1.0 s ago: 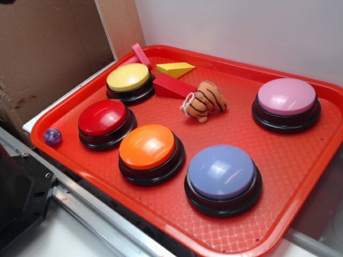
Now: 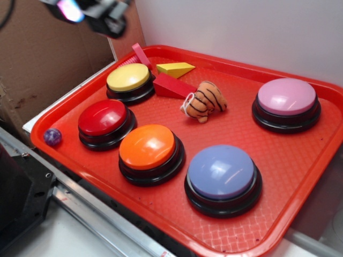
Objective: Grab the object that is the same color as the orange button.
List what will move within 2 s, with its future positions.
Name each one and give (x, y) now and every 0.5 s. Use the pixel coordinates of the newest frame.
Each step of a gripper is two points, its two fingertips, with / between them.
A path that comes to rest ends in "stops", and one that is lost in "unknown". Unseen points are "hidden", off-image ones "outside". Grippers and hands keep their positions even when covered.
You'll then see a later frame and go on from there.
orange striped plush tiger: (204, 101) (204, 102) (204, 102) (203, 100) (196, 86)
robot's right gripper: (88, 23)/(121, 34) (170, 62)/(204, 75) (189, 93)/(222, 109) (203, 104)/(234, 120) (194, 99)/(216, 110)

